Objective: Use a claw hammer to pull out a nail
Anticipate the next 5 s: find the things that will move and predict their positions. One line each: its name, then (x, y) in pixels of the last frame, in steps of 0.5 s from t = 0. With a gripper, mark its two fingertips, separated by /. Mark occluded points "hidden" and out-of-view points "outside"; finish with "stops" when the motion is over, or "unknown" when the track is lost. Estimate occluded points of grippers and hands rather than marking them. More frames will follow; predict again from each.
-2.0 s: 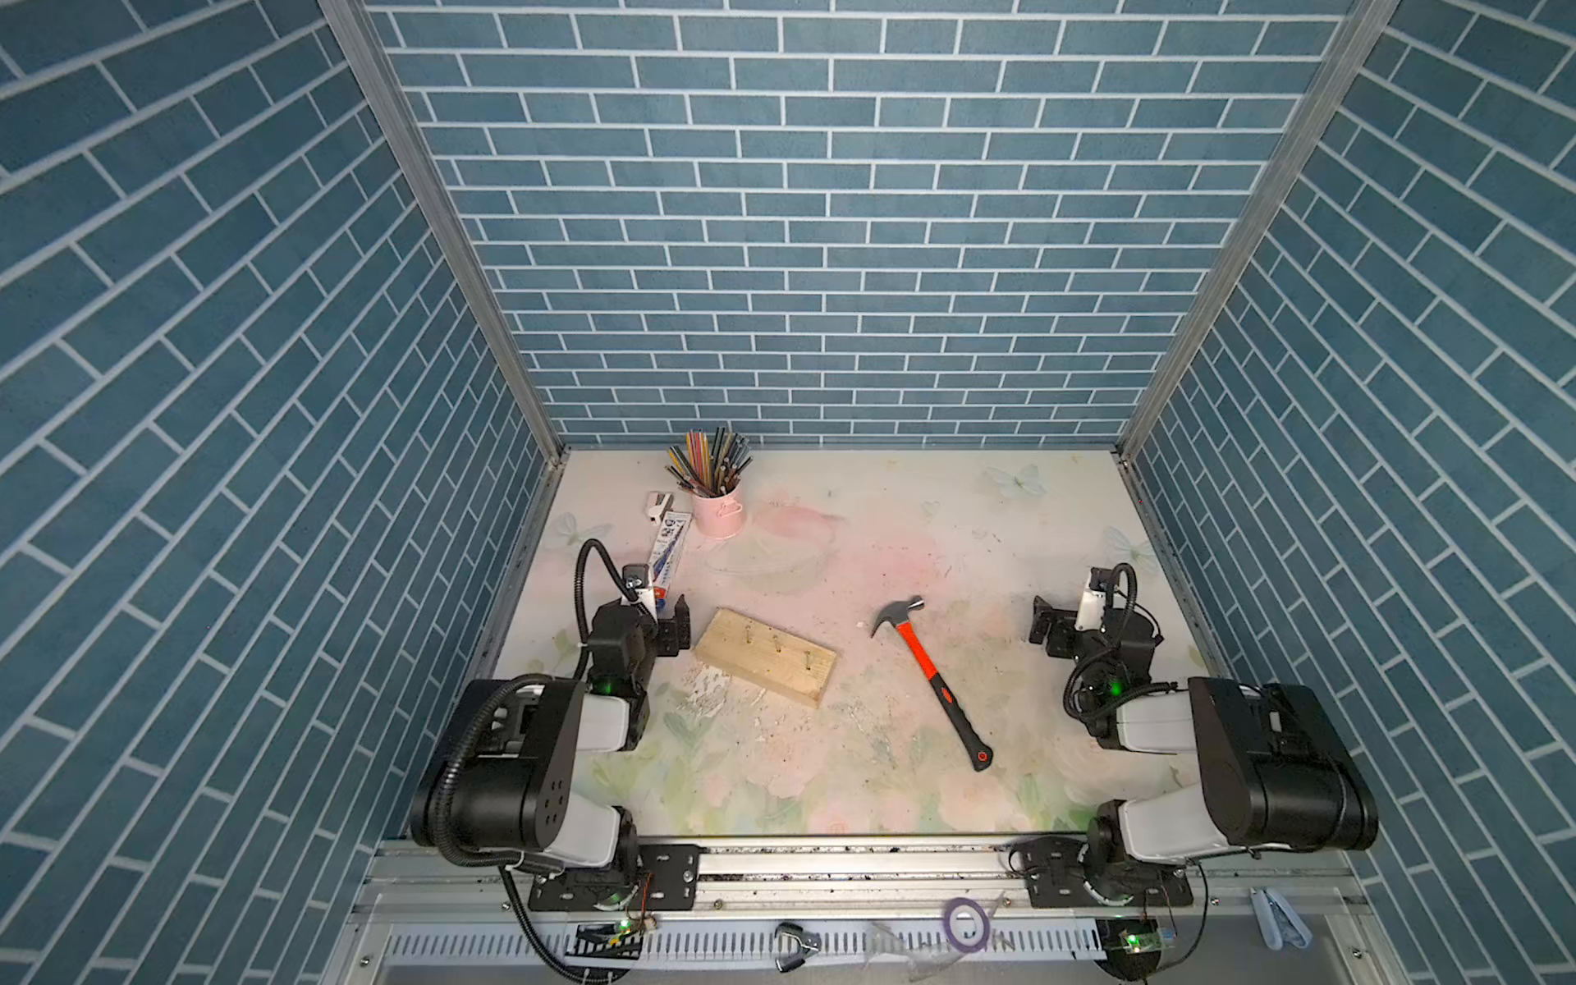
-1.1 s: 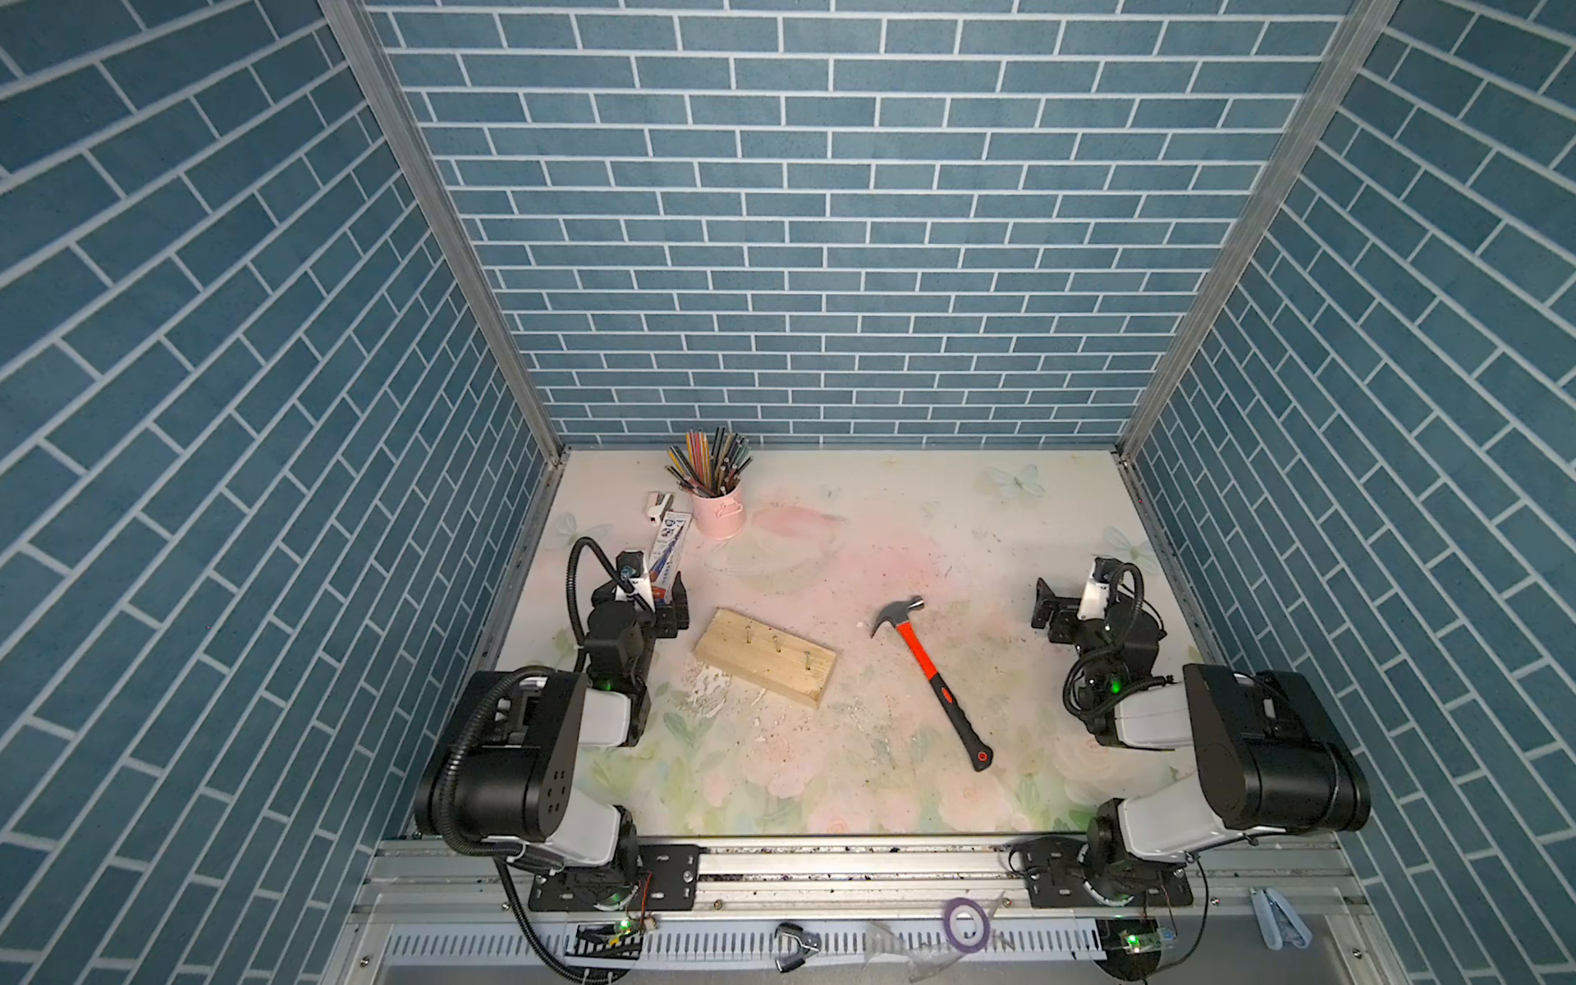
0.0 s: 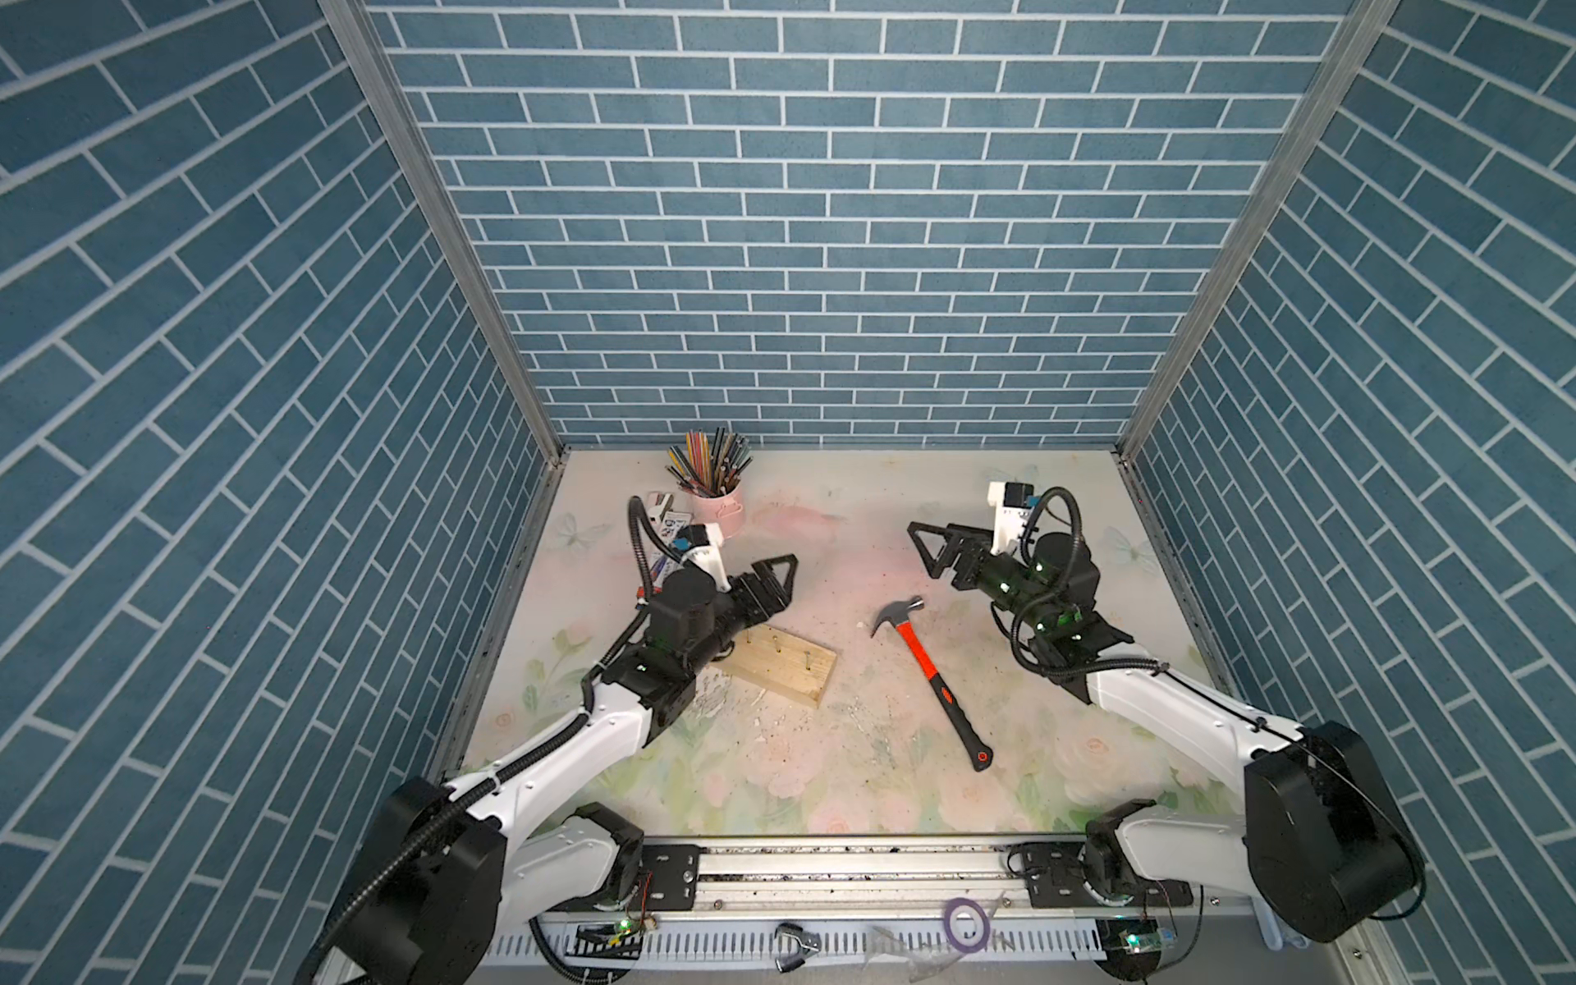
claw hammer with orange and black handle: (936, 680) (936, 680) (936, 680) (936, 680) (936, 680) (936, 680) (936, 680) (938, 679) (952, 666) (976, 622) (979, 619)
robot's left gripper: (755, 574)/(792, 558) (751, 584)/(781, 555) (705, 630)/(740, 595) (713, 641)/(746, 603) (705, 663)/(739, 622) (716, 597)/(758, 565) (791, 576)/(839, 569) (833, 574)/(884, 581) (849, 575)/(900, 585) (850, 571)/(901, 580) (878, 545)/(928, 554)
robot's right gripper: (915, 525)/(949, 528) (922, 511)/(942, 527) (853, 494)/(903, 479) (807, 552)/(849, 523) (814, 553)/(858, 526) (885, 605)/(927, 592) (908, 660)/(944, 647) (925, 692)/(966, 681) (955, 692)/(1009, 695) (1001, 624)/(1054, 641) (1009, 575)/(1053, 608)

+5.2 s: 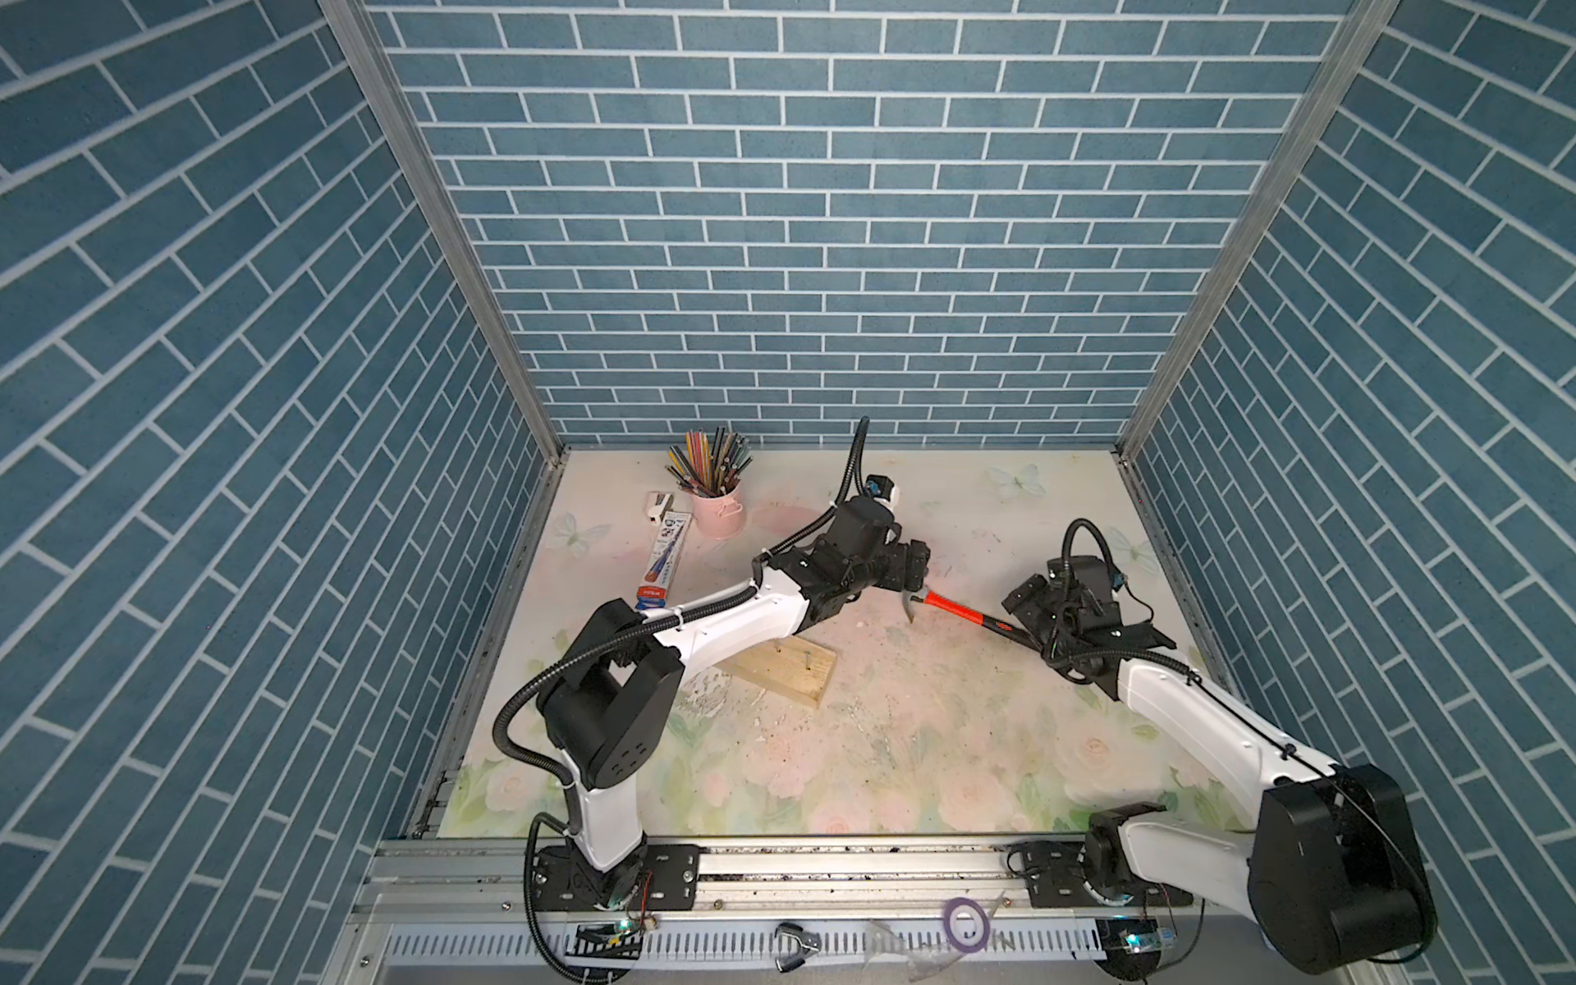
claw hammer with orange and black handle: (980, 618) (984, 613) (985, 601) (975, 564) (965, 561) (951, 578) (943, 616) stops
robot's left gripper: (878, 543)/(928, 553) (868, 554)/(917, 563) (853, 557)/(902, 562) (849, 555)/(899, 559) (849, 556)/(898, 558) (853, 556)/(903, 563) (867, 577)/(914, 593) (885, 593)/(932, 613) (933, 622)/(977, 645) (935, 641)/(953, 651) (921, 651)/(932, 656)
robot's right gripper: (1014, 594)/(1048, 636) (1024, 622)/(1052, 669) (1027, 587)/(1054, 627) (994, 535)/(1018, 560) (966, 541)/(989, 555) (949, 563)/(967, 568) (933, 600)/(945, 603) (947, 591)/(969, 602) (1016, 543)/(1042, 557) (1024, 562)/(1049, 575) (1010, 576)/(1037, 595)

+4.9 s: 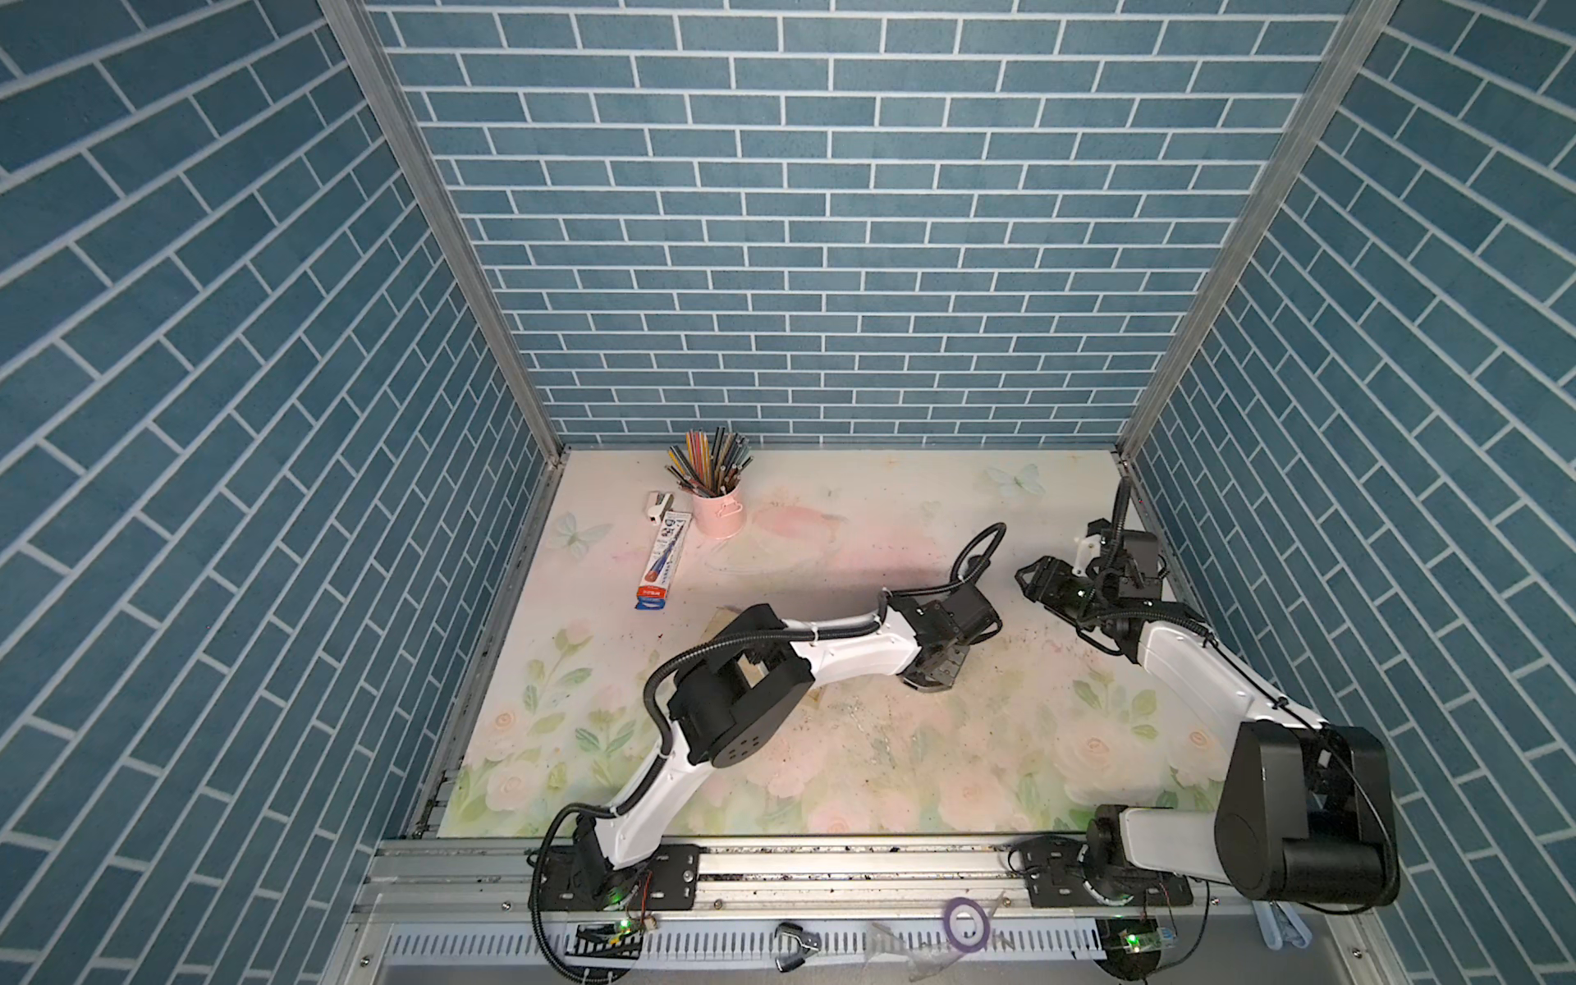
claw hammer with orange and black handle: (938, 625) (936, 608) (945, 608) (946, 602) (940, 588) (931, 570) (928, 558) (934, 557) (940, 555) stops
robot's left gripper: (926, 647)/(936, 652) (917, 636)/(927, 641) (923, 641)/(933, 646) (925, 637)/(935, 642) (888, 551)/(926, 558) (739, 581)/(782, 556) (713, 644)/(747, 603) (714, 640)/(744, 593) (712, 655)/(741, 608) (720, 657)/(748, 611) (726, 660)/(757, 618)
robot's right gripper: (1018, 575)/(1045, 592) (972, 575)/(990, 593) (945, 568)/(956, 581) (950, 557)/(953, 562) (962, 505)/(968, 507) (921, 507)/(928, 507) (923, 502)/(931, 501) (933, 496)/(941, 495) (940, 497)/(949, 496) stops

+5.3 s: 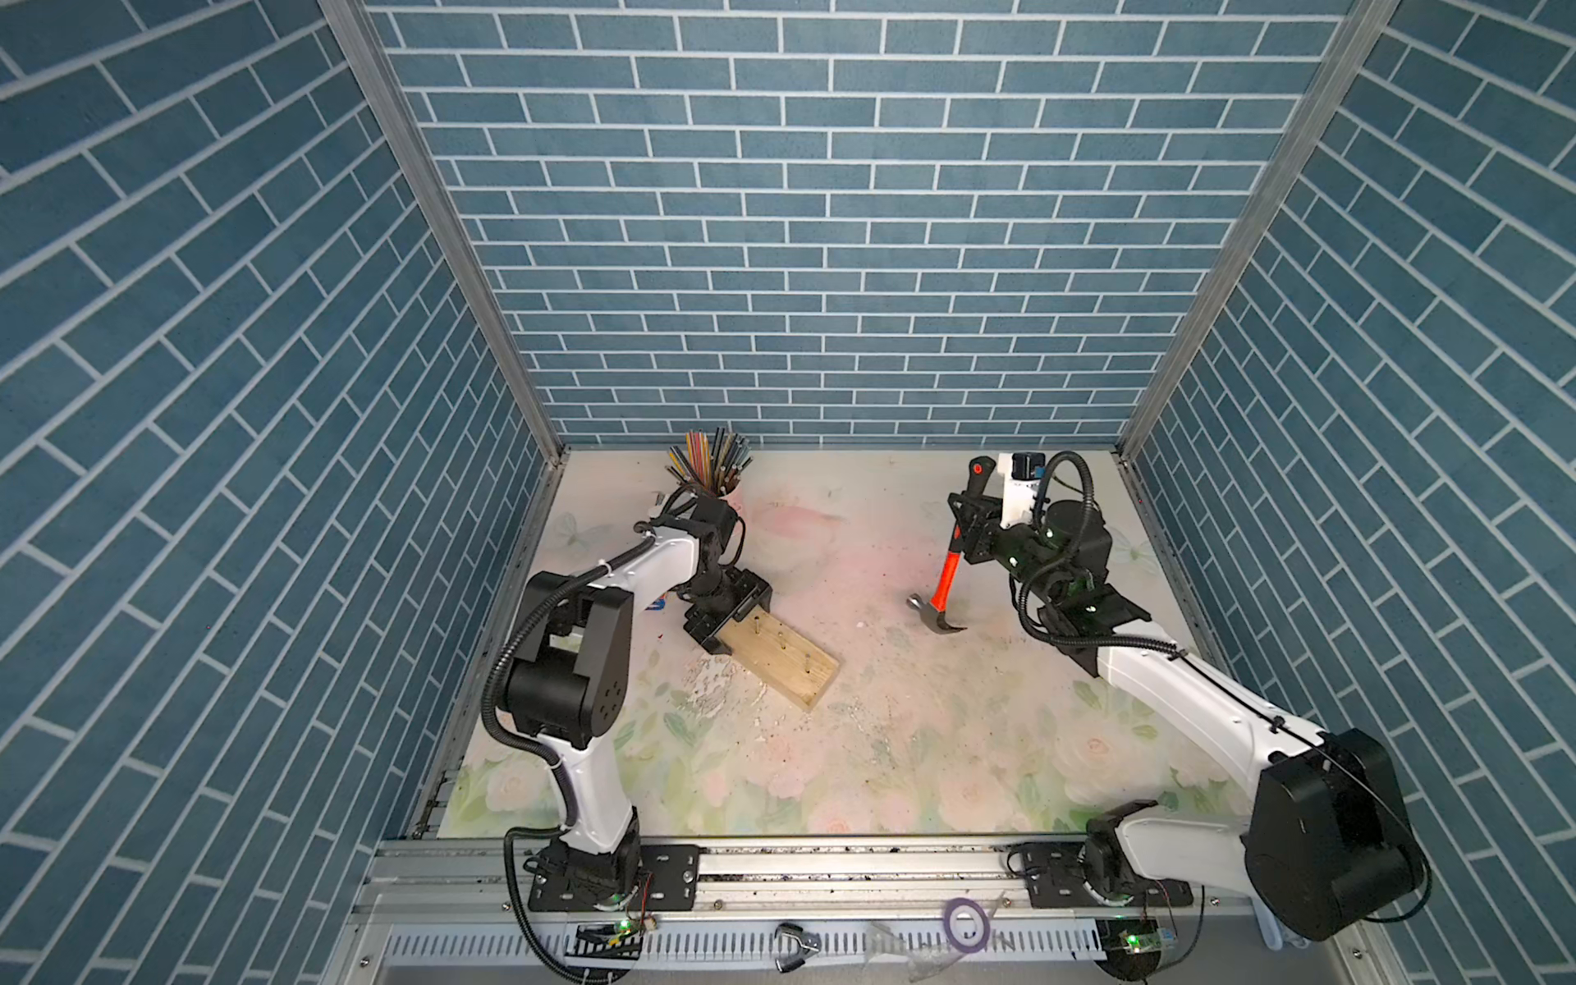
claw hammer with orange and black handle: (953, 552) (963, 555) (969, 560) (973, 566) (975, 569) (974, 570) (968, 570) (959, 567) (930, 559) (901, 552) (882, 552)
wooden block with nails: (778, 653) (823, 651) (850, 657) (853, 670) stops
robot's left gripper: (732, 651)/(767, 612) (793, 622)/(838, 600) (823, 626)/(871, 613) (827, 646)/(877, 639) (827, 650)/(877, 641) (827, 649)/(877, 641) (845, 615)/(897, 611) (818, 586)/(869, 574) (783, 627)/(832, 620) (787, 640)/(835, 636) (798, 682)/(842, 675)
robot's right gripper: (952, 496)/(961, 495) (960, 497)/(969, 496) (966, 502)/(976, 501) (970, 511)/(980, 510) (971, 514)/(981, 513) (971, 514)/(981, 513) (967, 517)/(977, 516) (956, 512)/(966, 511) (917, 507)/(927, 506) (901, 496)/(911, 495) (890, 484)/(901, 482)

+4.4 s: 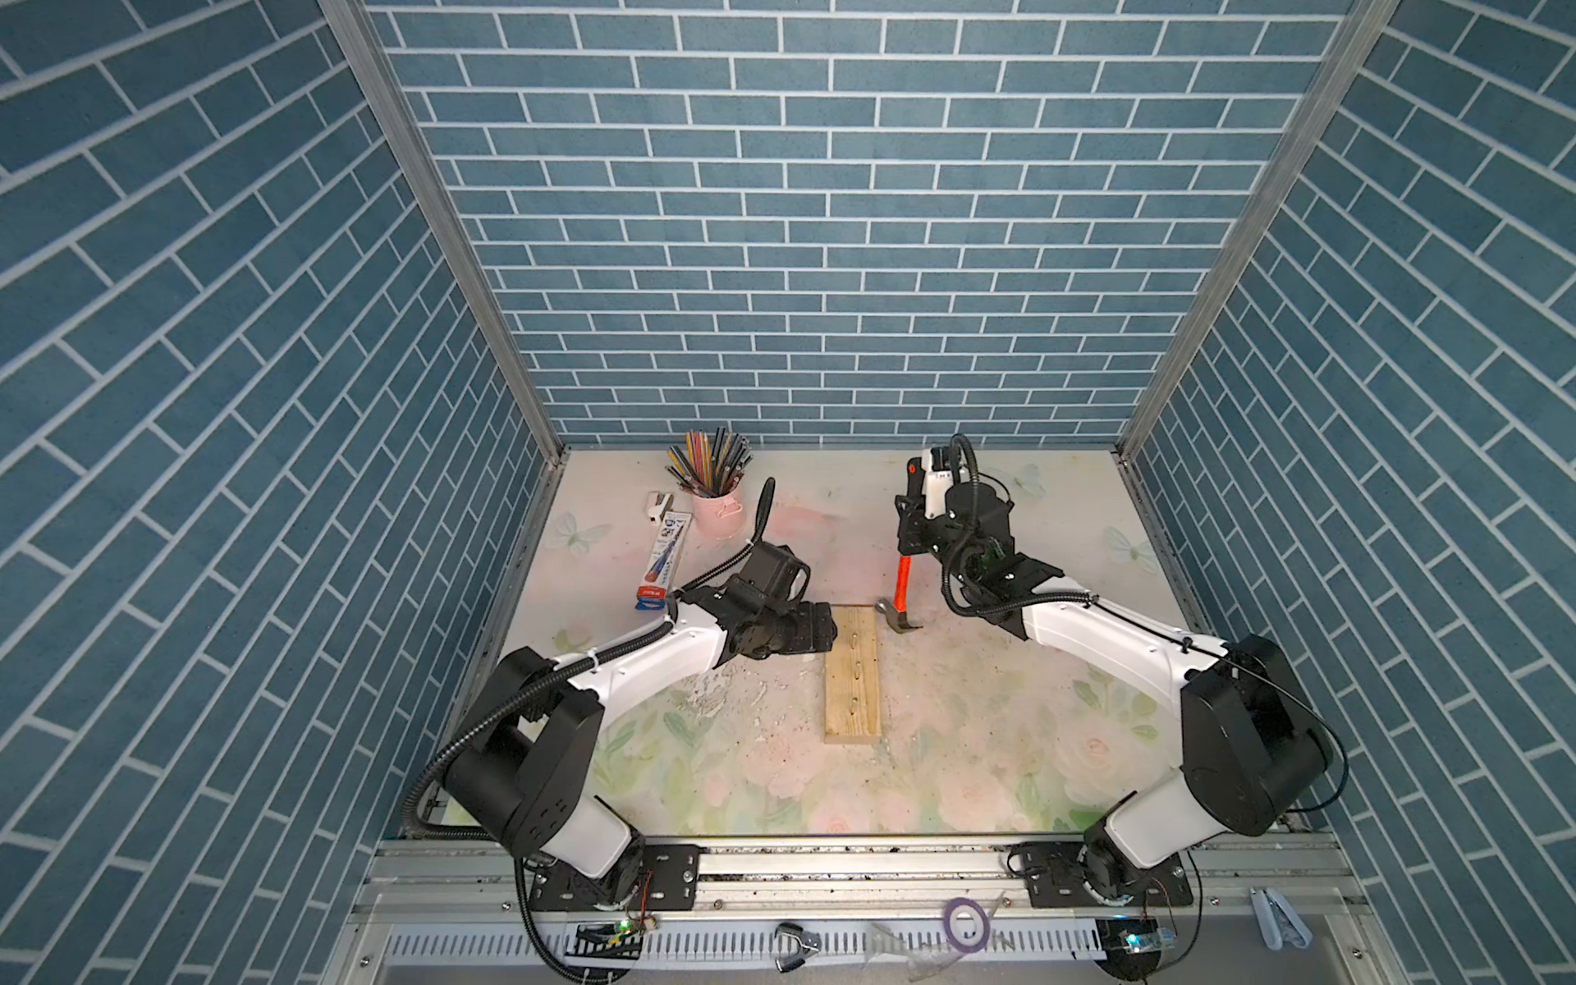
claw hammer with orange and black handle: (904, 552) (885, 552) (866, 552) (861, 563) (858, 575) (855, 582) (859, 584) (857, 589) (855, 585) (859, 571) (867, 541)
robot's left gripper: (787, 637)/(835, 632) (798, 676)/(843, 670) (802, 691)/(841, 683) (807, 693)/(843, 682) (811, 690)/(846, 678) (813, 689)/(847, 676) (815, 686)/(849, 673) (816, 685)/(849, 671) (816, 685)/(849, 670) (814, 678)/(849, 664) (811, 668)/(847, 655)
robot's right gripper: (898, 499)/(908, 498) (894, 486)/(905, 485) (867, 494)/(878, 493) (852, 526)/(863, 524) (856, 531)/(868, 529) (854, 536)/(866, 534) (856, 537)/(868, 535) (849, 542)/(862, 540) (840, 533)/(853, 531) (851, 512)/(863, 510) (857, 469)/(869, 468)

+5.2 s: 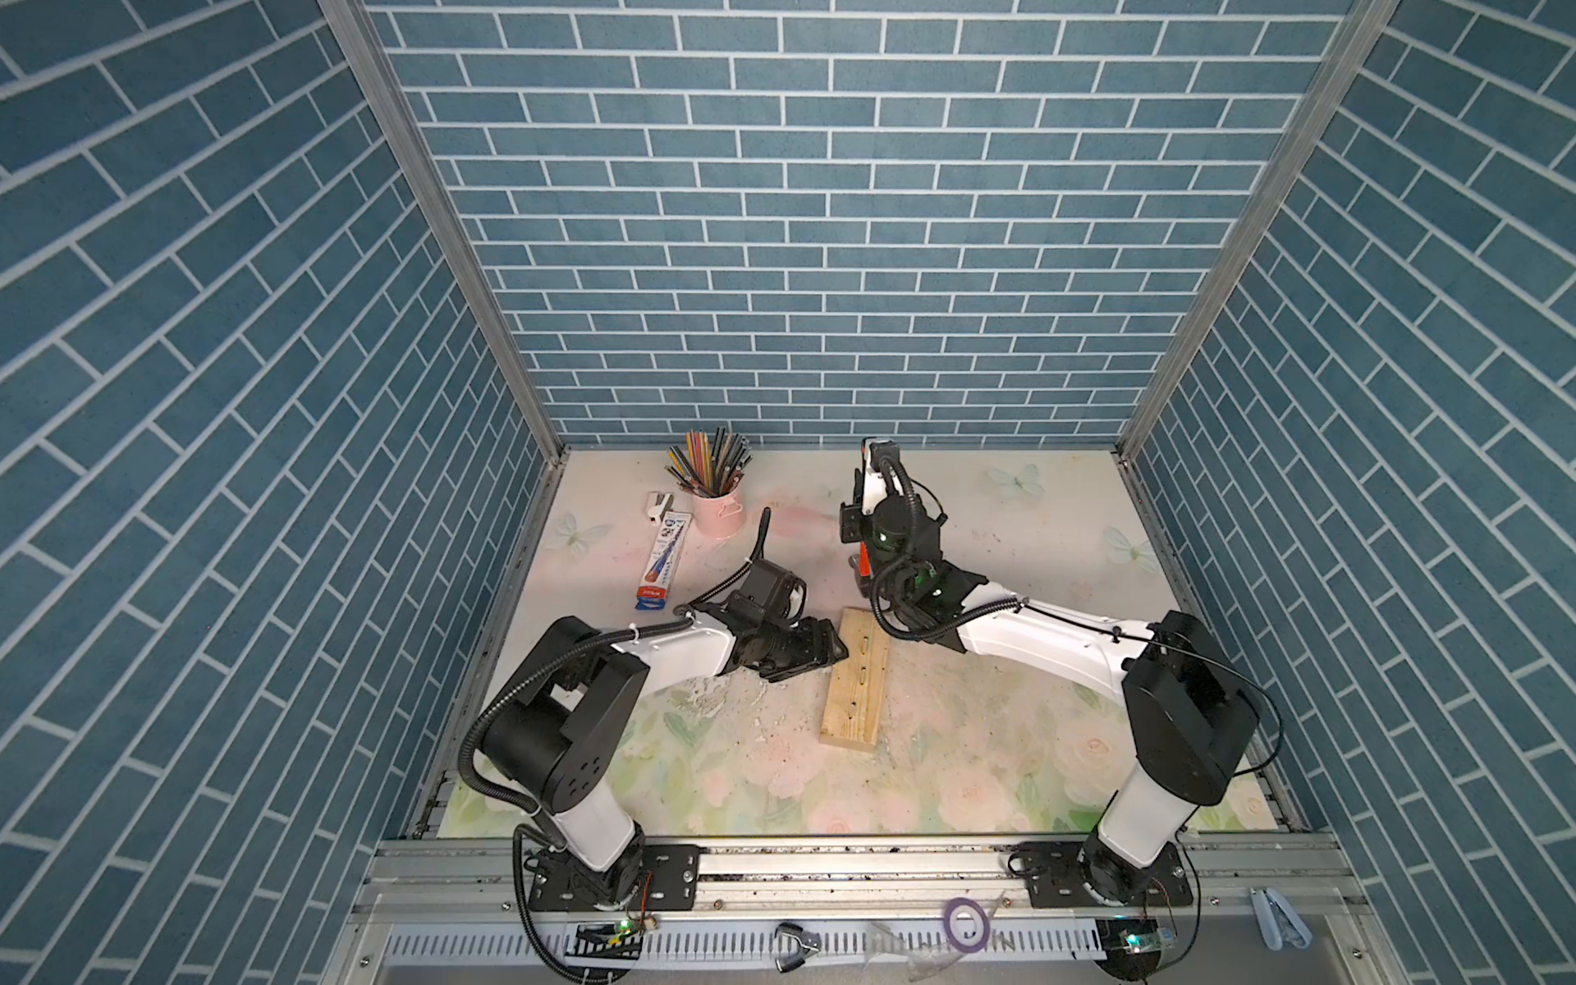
claw hammer with orange and black handle: (869, 529) (894, 552) (911, 557) (923, 566) (926, 552) (901, 511) (870, 506) (862, 520) (862, 535) stops
wooden block with nails: (857, 677) (857, 677) (859, 677) (862, 675) (859, 645) stops
robot's left gripper: (810, 665)/(847, 654) (812, 684)/(853, 690) (804, 736)/(849, 759) (808, 724)/(853, 748) (823, 696)/(869, 712) (826, 665)/(871, 677) (801, 651)/(843, 651) (797, 673)/(840, 670) stops
robot's right gripper: (856, 472)/(868, 471) (886, 498)/(898, 497) (907, 496)/(919, 496) (919, 508)/(932, 509) (925, 500)/(936, 500) (904, 455)/(915, 456) (859, 451)/(870, 450) (864, 475)/(875, 474) (857, 487)/(868, 486) stops

